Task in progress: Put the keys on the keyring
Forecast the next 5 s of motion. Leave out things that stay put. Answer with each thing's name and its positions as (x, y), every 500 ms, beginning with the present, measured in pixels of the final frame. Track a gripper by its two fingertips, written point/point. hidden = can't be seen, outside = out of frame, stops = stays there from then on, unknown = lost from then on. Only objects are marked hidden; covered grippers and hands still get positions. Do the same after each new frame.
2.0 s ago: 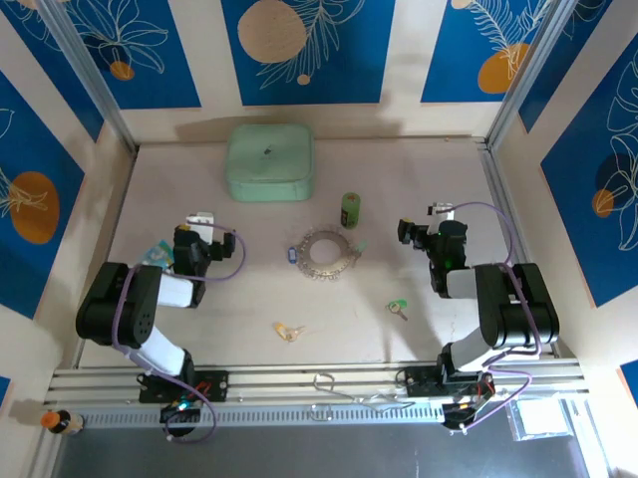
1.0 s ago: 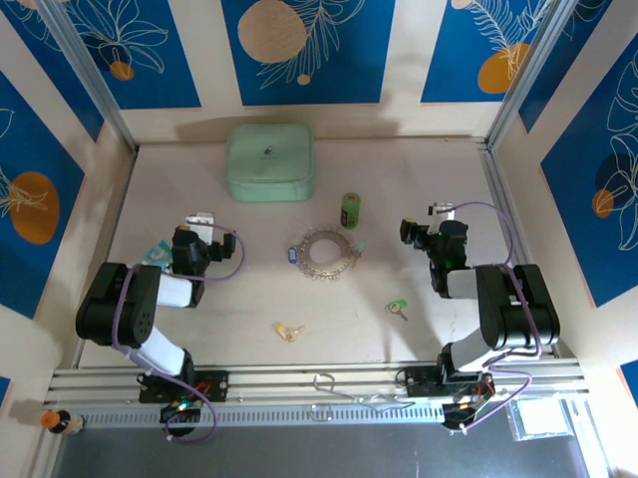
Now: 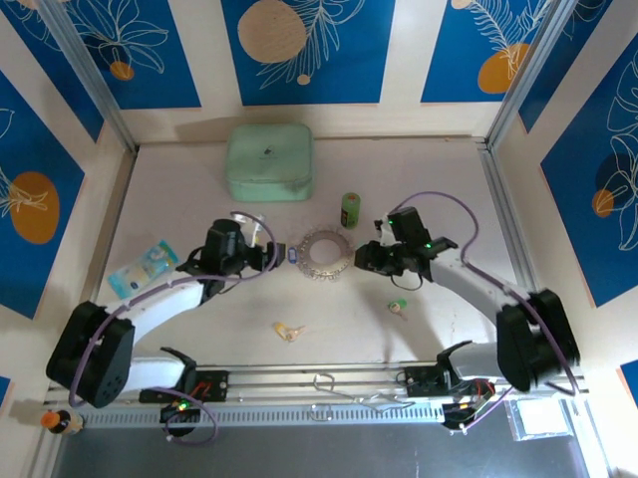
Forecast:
large metal keyring with tags: (325, 253) (325, 253) (325, 253) (325, 253) (325, 253) (324, 253) (323, 253) (323, 255) (327, 260) (331, 265) (330, 270)
robot's left gripper: (257, 239)/(281, 245) (274, 264)/(297, 265) (278, 264)/(300, 266) (279, 263)/(301, 265) (279, 263)/(301, 265) (278, 263)/(300, 264) (275, 256)/(294, 259) (278, 228)/(293, 234) (289, 213)/(302, 223) (314, 231)/(319, 240) (324, 246)/(325, 251)
robot's right gripper: (358, 262)/(366, 264) (343, 270)/(348, 272) (339, 272)/(343, 273) (338, 273)/(341, 274) (336, 273)/(339, 274) (336, 273)/(337, 273) (339, 261)/(339, 261) (337, 235)/(337, 235) (340, 224)/(340, 224) (335, 238)/(335, 238) (333, 247)/(333, 247)

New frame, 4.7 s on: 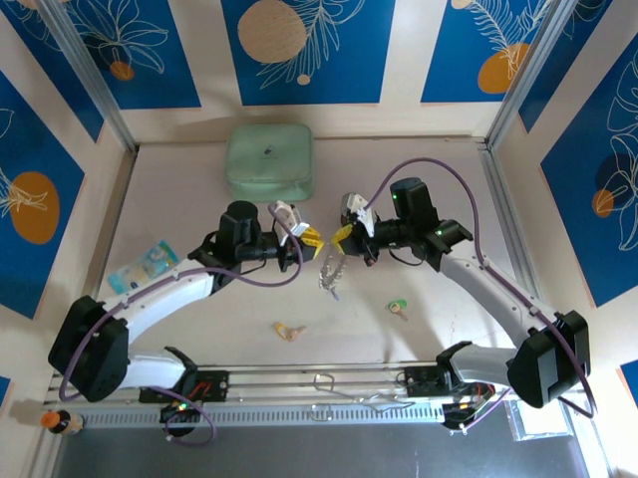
large metal keyring with tags: (332, 267) (328, 271) (324, 276) (323, 267) (321, 255) (315, 258) (314, 265) (316, 266) (318, 269) (320, 269) (322, 274)
robot's left gripper: (319, 237)/(322, 244) (326, 250)/(327, 255) (327, 255)/(327, 255) (326, 254)/(326, 254) (319, 228)/(319, 228) (315, 247)/(315, 247) (317, 253)/(317, 253) (316, 254)/(316, 254) (297, 230)/(307, 218) (283, 232)/(287, 235) (307, 266)/(307, 266)
robot's right gripper: (333, 242)/(334, 241) (330, 249)/(330, 249) (328, 252)/(328, 252) (336, 251)/(342, 237) (313, 280)/(315, 274) (314, 261)/(316, 256) (318, 258)/(322, 251) (317, 254)/(319, 251) (319, 253)/(319, 253) (327, 249)/(327, 249) (331, 256)/(331, 256)

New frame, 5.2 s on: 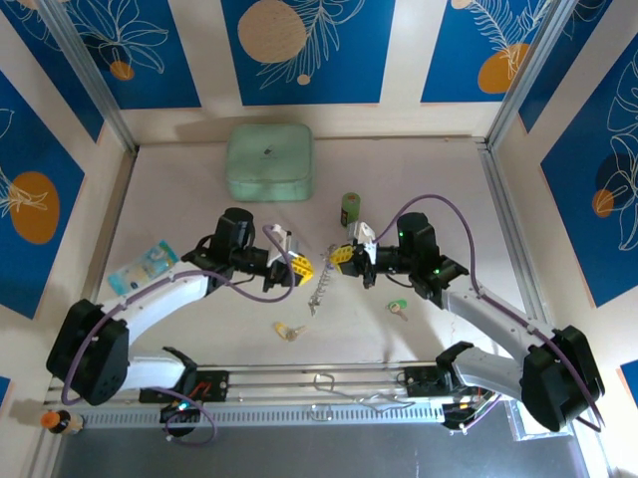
large metal keyring with tags: (324, 278) (327, 284) (322, 284) (320, 284) (322, 283) (325, 284) (323, 290) (323, 291) stops
robot's left gripper: (313, 272)/(313, 276) (320, 273)/(319, 286) (322, 269)/(321, 279) (318, 268)/(317, 280) (312, 260)/(314, 274) (317, 268)/(317, 274) (317, 266)/(318, 275) (318, 270)/(318, 276) (323, 263)/(324, 272) (316, 265)/(317, 277) (315, 274)/(315, 284)
robot's right gripper: (331, 260)/(331, 259) (327, 264)/(327, 264) (325, 267)/(325, 266) (327, 264)/(327, 264) (328, 266)/(328, 265) (328, 269)/(328, 269) stops

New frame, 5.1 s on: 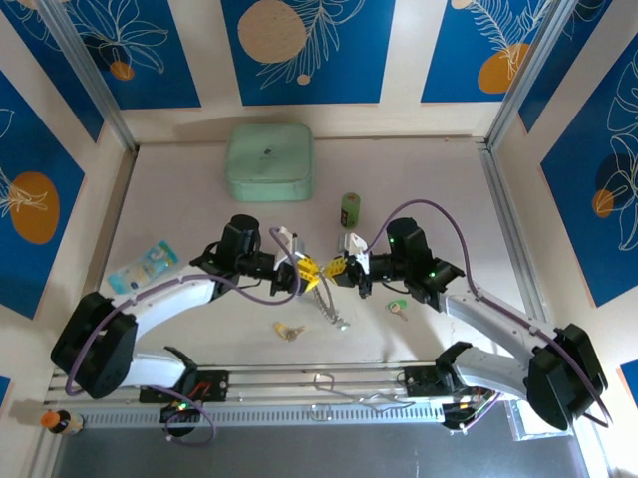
large metal keyring with tags: (326, 296) (325, 283) (324, 269) (319, 269) (313, 271) (313, 279) stops
robot's left gripper: (318, 273)/(318, 281) (320, 277)/(320, 277) (318, 250)/(318, 250) (308, 253)/(308, 253) (311, 259)/(311, 259) stops
robot's right gripper: (325, 272)/(325, 272) (324, 274)/(324, 272) (327, 280)/(329, 271) (316, 279)/(320, 272) (316, 273)/(320, 263) stops

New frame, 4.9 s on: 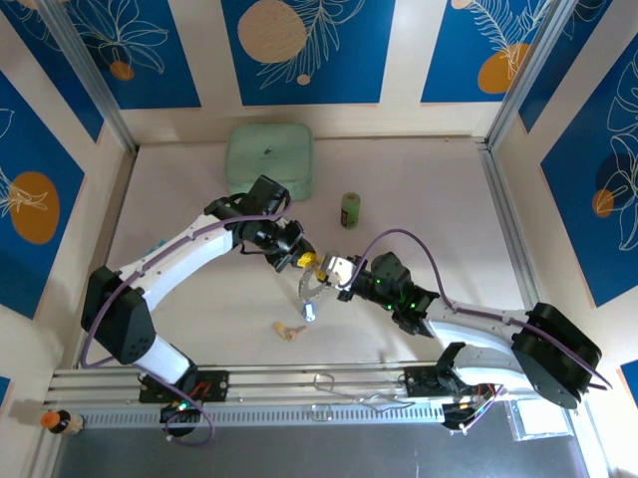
robot's left gripper: (314, 262)/(314, 262) (315, 261)/(315, 261) (310, 265)/(320, 253) (281, 220)/(291, 219) (298, 252)/(301, 266) (309, 263)/(310, 272) (311, 269)/(311, 273) (313, 266)/(313, 266) (313, 254)/(313, 254) stops
robot's right gripper: (318, 268)/(321, 261) (319, 266)/(322, 260) (320, 262)/(320, 261) (324, 256)/(324, 256) (324, 261)/(324, 261) (318, 267)/(318, 267) (316, 270)/(316, 270) (326, 264)/(330, 251) (378, 262)/(389, 263) (391, 300)/(405, 305) (385, 305)/(399, 307)

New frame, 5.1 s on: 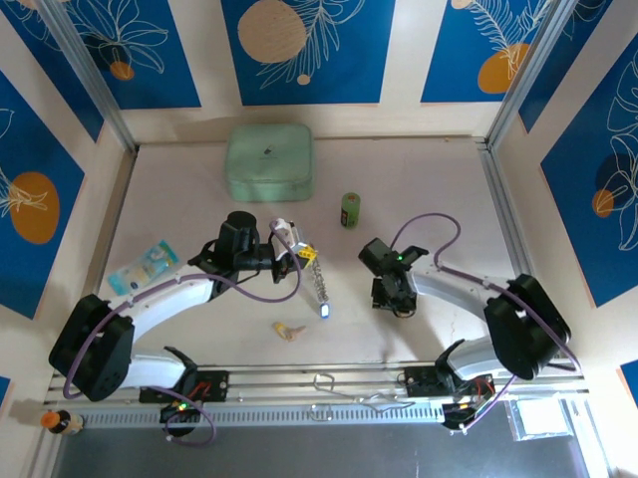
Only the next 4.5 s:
key with green tag: (398, 309) hidden hidden (397, 308) (397, 308) (397, 308) (397, 308) (397, 307) (396, 299) (394, 294)
robot's right gripper: (384, 304)/(398, 306) (387, 307)/(398, 306) (391, 304)/(401, 303) (392, 298)/(404, 300) (394, 300)/(401, 312) (394, 299)/(399, 310) (393, 299)/(398, 310) (395, 302)/(396, 304) (398, 296)/(398, 296) (389, 292)/(394, 295)

